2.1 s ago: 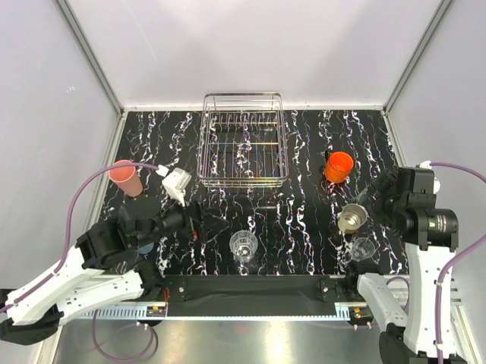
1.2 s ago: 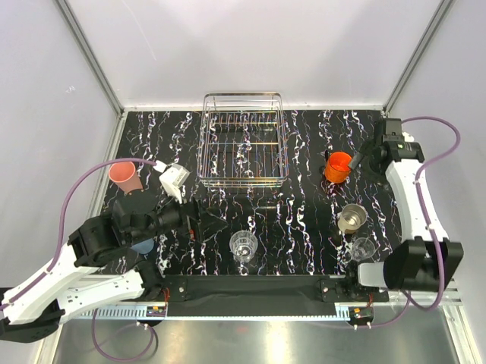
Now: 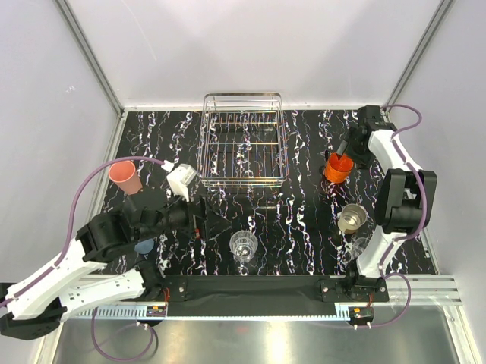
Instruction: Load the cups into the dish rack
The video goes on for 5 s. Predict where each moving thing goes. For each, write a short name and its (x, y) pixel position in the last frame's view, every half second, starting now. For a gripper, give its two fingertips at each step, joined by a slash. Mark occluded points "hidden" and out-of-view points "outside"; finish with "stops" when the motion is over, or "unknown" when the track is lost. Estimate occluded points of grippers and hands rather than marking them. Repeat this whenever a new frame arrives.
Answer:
orange mug: (338, 167) (333, 162) (320, 150) (284, 171) (275, 196) (279, 200) (280, 200) (282, 202) (279, 197) (252, 173) (228, 143)
robot's left gripper: (210, 214)/(231, 223) (211, 214)/(231, 222) (207, 214)/(226, 219) (242, 217)/(251, 213) (260, 220)/(260, 206) (267, 217)/(267, 198) (283, 219)/(284, 207) (282, 222)/(283, 213) (283, 221)/(284, 219) (248, 196)/(250, 196) (221, 161)/(224, 161)
robot's right gripper: (341, 159)/(358, 168) (342, 164)/(350, 167) (343, 163)/(343, 163) (293, 157)/(293, 157) (285, 186)/(285, 186) (294, 187)/(294, 187) (291, 183)/(291, 183) (294, 187)/(294, 187) (294, 186)/(295, 182) (312, 187)/(336, 171) (326, 187)/(352, 196)

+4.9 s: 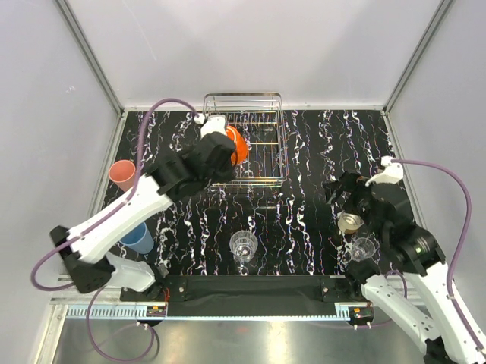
orange mug: (232, 146) (218, 134) (222, 142) stops
robot's left gripper: (228, 167)/(231, 167) (215, 152)/(217, 152) (217, 165)/(220, 165) (217, 162)/(219, 161) (221, 161)/(223, 160) (215, 159)/(231, 156) (214, 143)/(232, 137) (220, 201)/(237, 199) (220, 226)/(236, 224) (230, 234)/(237, 233) (233, 237)/(233, 237)
robot's right gripper: (325, 184)/(351, 191) (329, 192)/(356, 204) (336, 190)/(362, 203) (337, 190)/(362, 203) (334, 190)/(360, 202) (334, 190)/(359, 202) (317, 198)/(341, 207) (307, 208)/(331, 219) (312, 209)/(332, 219) (300, 216)/(321, 225) (294, 217)/(313, 225)

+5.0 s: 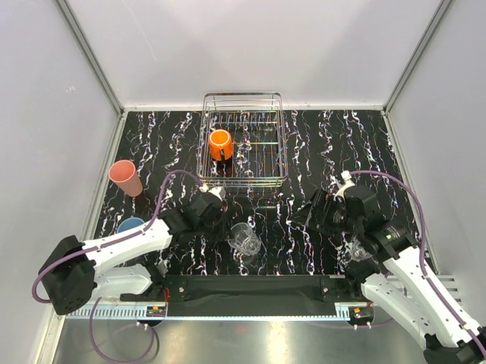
clear faceted glass: (244, 239) (256, 216) (260, 203) (262, 200) (262, 196) (263, 195) (262, 190) (259, 173) (262, 148) (261, 142) (267, 145)
robot's left gripper: (233, 237)/(233, 237) (245, 210)/(245, 210) (248, 199)/(248, 199) (252, 198)/(252, 198) (253, 195)/(253, 195) (254, 196)/(254, 196) (254, 196)/(253, 194) (215, 208)/(224, 200) (197, 207)/(214, 201) (194, 208)/(213, 203) (193, 205)/(213, 202)
robot's right gripper: (292, 218)/(311, 225) (277, 212)/(286, 213) (280, 209)/(279, 201) (285, 210)/(279, 200) (284, 201)/(277, 192) (281, 196)/(274, 189) (274, 193)/(269, 188) (267, 163)/(277, 163) (259, 139)/(279, 140) (253, 137)/(272, 137) (261, 142)/(279, 143)

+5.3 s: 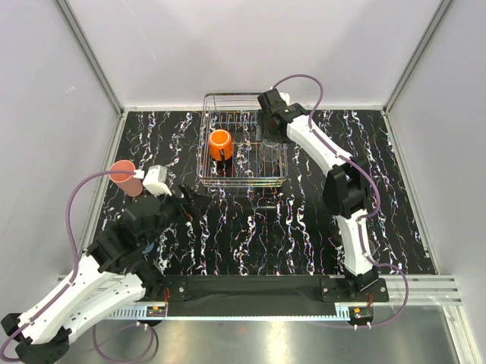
pink plastic cup: (126, 178) (126, 178) (126, 178) (126, 178) (126, 178) (126, 178) (126, 178) (126, 179) (127, 179) (130, 180) (153, 159)
robot's left gripper: (189, 200)/(211, 197) (191, 200)/(212, 198) (193, 200)/(215, 198) (191, 204)/(214, 200) (168, 179)/(194, 170) (136, 168)/(154, 159) (123, 161)/(141, 151) (124, 169)/(138, 161) (128, 170)/(136, 166) (135, 169)/(135, 169) (148, 149)/(148, 149)
robot's right gripper: (263, 141)/(281, 142) (260, 143)/(278, 144) (258, 143)/(281, 145) (275, 145)/(302, 150) (290, 185)/(316, 190) (287, 185)/(312, 190) (292, 185)/(317, 188) (291, 184)/(315, 188) (294, 186)/(319, 190) (293, 185)/(318, 191) (282, 176)/(304, 183)

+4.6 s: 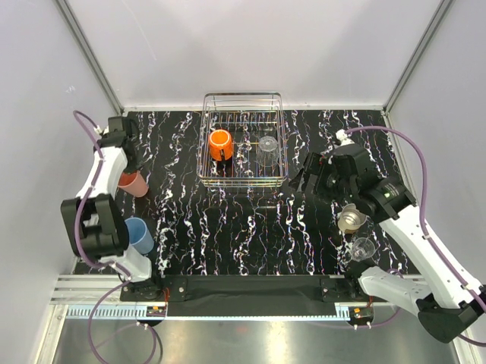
pink plastic cup: (131, 180) (161, 151) (218, 164) (258, 173) (264, 170) (268, 169) (274, 174) (271, 172) (257, 154) (237, 139) (241, 143)
robot's left gripper: (137, 169)/(137, 169) (158, 142)/(158, 142) (229, 165)/(229, 165) (243, 170)/(243, 171) (251, 170)/(251, 170) (251, 168)/(251, 168) (257, 173)/(257, 173) (253, 175)/(255, 175) (181, 170)/(199, 168) (162, 171)/(188, 170) (164, 171)/(191, 170)
robot's right gripper: (291, 184)/(316, 190) (279, 172)/(301, 179) (278, 170)/(292, 171) (281, 179)/(288, 175) (283, 180)/(290, 175) (282, 181)/(288, 175) (284, 178)/(287, 172) (280, 176)/(282, 173) (264, 151)/(272, 155) (238, 132)/(255, 137) (238, 139)/(257, 141)

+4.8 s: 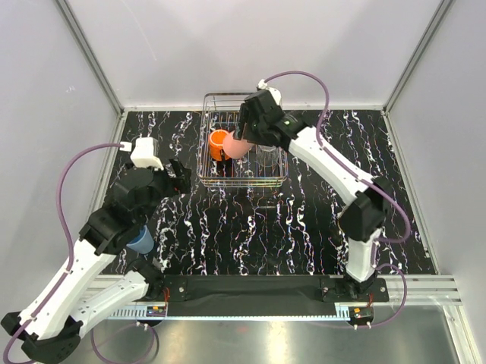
robot's left gripper: (163, 171)/(190, 169) (164, 171)/(191, 170) (163, 171)/(191, 170) (163, 171)/(190, 170) (162, 171)/(190, 169) (165, 172)/(192, 170) (165, 180)/(192, 176) (149, 199)/(178, 190) (132, 218)/(159, 205) (133, 231)/(156, 218) (145, 224)/(147, 222)
robot's right gripper: (237, 136)/(256, 139) (241, 139)/(260, 141) (240, 144)/(259, 144) (240, 141)/(258, 142) (240, 143)/(257, 143) (233, 138)/(257, 139) (250, 140)/(277, 143) (280, 171)/(308, 179) (294, 170)/(321, 179) (297, 172)/(324, 182) (292, 175)/(319, 183)

